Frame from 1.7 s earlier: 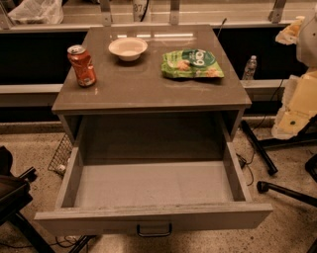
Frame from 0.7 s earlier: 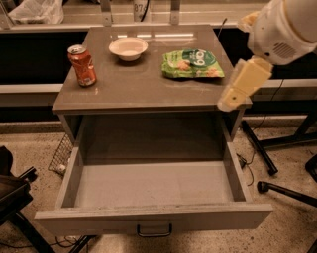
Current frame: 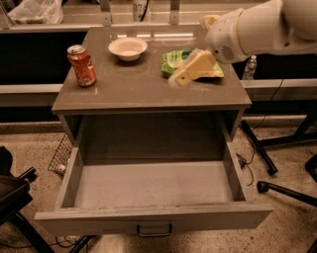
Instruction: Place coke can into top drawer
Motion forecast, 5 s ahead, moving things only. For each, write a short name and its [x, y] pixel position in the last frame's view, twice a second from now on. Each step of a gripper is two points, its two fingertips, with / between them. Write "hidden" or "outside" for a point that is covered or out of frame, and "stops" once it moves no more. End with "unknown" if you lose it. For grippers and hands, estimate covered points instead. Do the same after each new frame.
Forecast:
red coke can: [82, 66] [82, 66] [82, 66] [82, 66] [82, 66] [82, 66] [82, 66] [82, 66] [82, 66] [78, 65] [76, 64]
robot gripper with yellow fingers: [172, 83]/[201, 21] [158, 77]/[190, 19] [131, 71]/[164, 17] [98, 64]/[131, 15] [65, 57]/[99, 13] [56, 62]/[90, 22] [62, 69]/[93, 32] [68, 73]/[97, 38] [60, 71]/[86, 40] [55, 65]/[73, 44] [53, 62]/[68, 44]

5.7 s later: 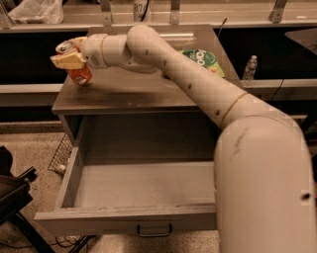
red coke can: [74, 63] [80, 66] [94, 87] [113, 117] [119, 130] [120, 136] [123, 143] [122, 150] [122, 157] stops
robot gripper with yellow fingers: [52, 59]/[66, 42] [57, 63]/[72, 43] [72, 84]/[88, 64] [92, 115]/[108, 95] [100, 129]/[115, 109] [101, 135]/[114, 115] [105, 143]/[116, 123] [105, 151]/[115, 131] [106, 159]/[113, 140] [108, 161]/[115, 141] [108, 161]/[115, 142]

